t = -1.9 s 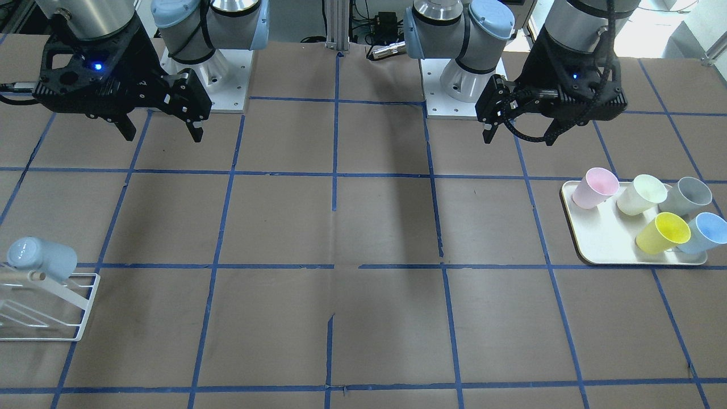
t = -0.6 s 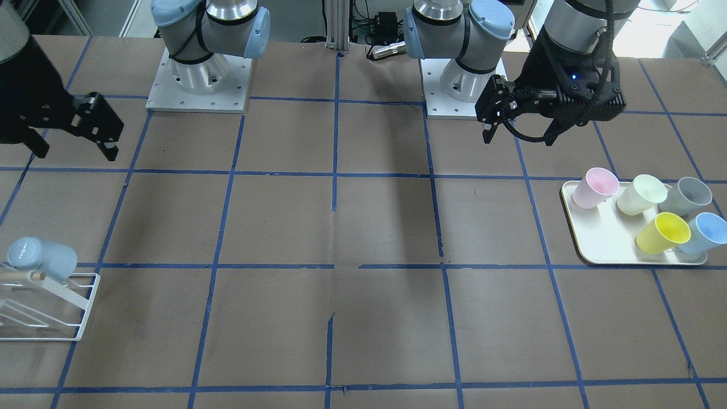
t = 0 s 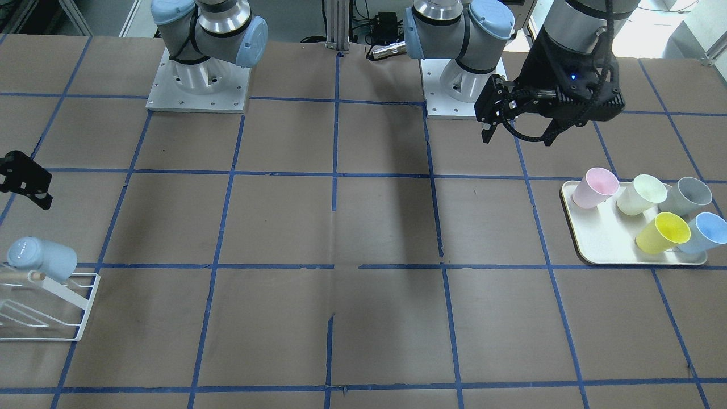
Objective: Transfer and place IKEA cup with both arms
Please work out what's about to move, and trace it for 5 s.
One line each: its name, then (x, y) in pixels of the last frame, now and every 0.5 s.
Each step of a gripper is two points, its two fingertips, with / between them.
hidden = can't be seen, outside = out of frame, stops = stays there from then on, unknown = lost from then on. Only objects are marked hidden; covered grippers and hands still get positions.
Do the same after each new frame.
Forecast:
light blue cup: (42, 258) (42, 258) (42, 258) (42, 258) (42, 258) (41, 258) (40, 258) (35, 253) (26, 239) (79, 208) (132, 176)
robot's left gripper: (542, 143)/(487, 140) (541, 143)/(486, 140) (541, 143)/(486, 140) (541, 142)/(486, 140) (541, 142)/(486, 140) (541, 142)/(486, 139) (542, 141)/(487, 139) (543, 141)/(488, 138) (544, 141)/(489, 138) (543, 140)/(488, 137) (525, 141)/(476, 132)
robot's right gripper: (48, 202)/outside (45, 237)/outside (55, 246)/(3, 250) (55, 247)/(4, 251) (59, 251)/(10, 254) (59, 251)/(15, 254) (56, 253)/(22, 255) (48, 251)/(12, 254) (37, 225)/outside (64, 187)/(22, 190) (123, 155)/(81, 158)

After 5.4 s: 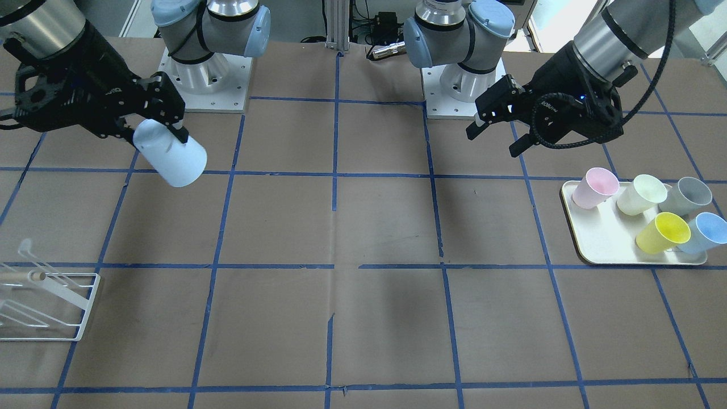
light blue cup: (170, 153) (239, 111) (305, 69) (346, 40) (349, 37) (352, 34) (354, 33) (354, 33) (355, 31) stops
robot's left gripper: (509, 152)/(470, 137) (471, 163)/(451, 142) (420, 146)/(416, 112) (390, 124)/(391, 82) (376, 98)/(381, 48) (371, 94)/(376, 43) (368, 93)/(377, 40) (355, 81)/(363, 33) (351, 70)/(356, 36) (350, 56)/(352, 43) (353, 49)/(353, 47)
robot's right gripper: (185, 137)/(149, 146) (254, 91)/(227, 108) (310, 43)/(293, 70) (342, 14)/(332, 48) (345, 11)/(336, 45) (348, 8)/(339, 43) (349, 7)/(341, 43) (350, 7)/(341, 43) (349, 7)/(340, 42) (349, 6)/(341, 42) outside/(333, 46)

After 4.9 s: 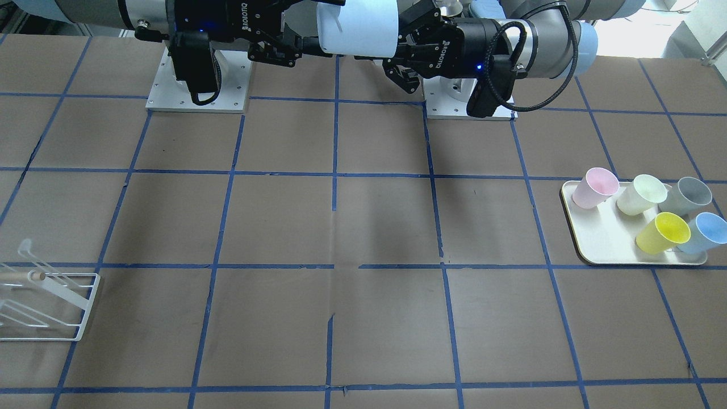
light blue cup: (358, 26) (365, 40) (377, 57) (438, 103) (499, 149) (547, 179) (585, 200) (610, 216) (613, 222) (608, 225) (604, 225)
robot's left gripper: (353, 49)/(353, 47) (356, 50)/(356, 48) (375, 83)/(375, 81) (428, 142)/(428, 141) (504, 166)/(503, 165) (572, 184)/(570, 183) (616, 207)/(614, 206) (628, 222)/(626, 222) (627, 229)/(626, 229) (622, 232)/(621, 232) (619, 232)/(617, 232)
robot's right gripper: outside/(335, 45) outside/(323, 49) (290, 49)/(264, 87) (228, 106)/(182, 118) (192, 141)/(136, 136) (198, 162)/(144, 155) stops

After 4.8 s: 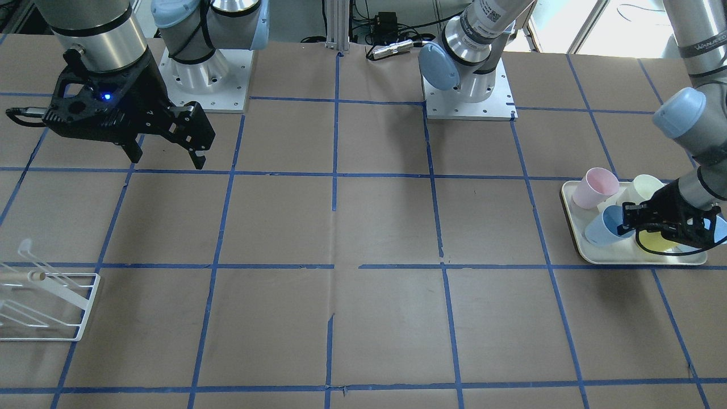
robot's left gripper: (620, 232)/(619, 232) (627, 235)/(609, 230) (635, 236)/(605, 228) (637, 236)/(607, 228) (649, 229)/(615, 220) (646, 221)/(603, 211) (569, 201)/(520, 196) (541, 160)/(488, 156) (543, 144)/(489, 143) stops

